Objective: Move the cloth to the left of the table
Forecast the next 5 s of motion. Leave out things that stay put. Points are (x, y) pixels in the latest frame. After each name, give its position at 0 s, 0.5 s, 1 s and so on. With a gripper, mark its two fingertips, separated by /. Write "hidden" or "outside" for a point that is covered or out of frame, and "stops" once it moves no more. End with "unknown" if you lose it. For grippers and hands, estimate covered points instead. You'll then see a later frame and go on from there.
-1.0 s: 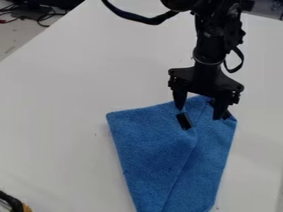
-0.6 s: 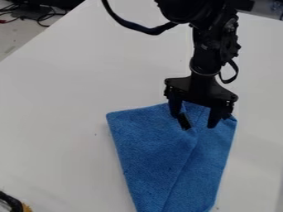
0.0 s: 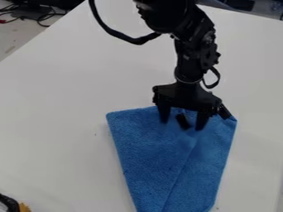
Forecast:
blue cloth: (174, 151) (173, 152) (172, 153) (174, 152) (173, 152) (174, 151) (175, 150) (173, 148) (162, 153) (151, 162) (149, 162)
black robot gripper: (165, 123)/(199, 130) (170, 126)/(187, 129) (172, 127)/(183, 128) (165, 126)/(192, 129) (162, 123)/(193, 129) (167, 122)/(186, 126) (170, 118)/(181, 120) (162, 107)/(172, 108) (128, 108)/(139, 109) (97, 122)/(112, 123) (75, 128)/(107, 127)

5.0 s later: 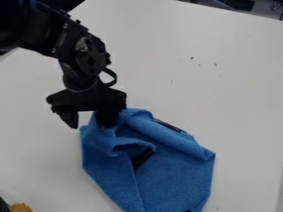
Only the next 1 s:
black robot gripper: (75, 128)/(107, 127) (29, 121)/(68, 122) (33, 110)/(71, 117)

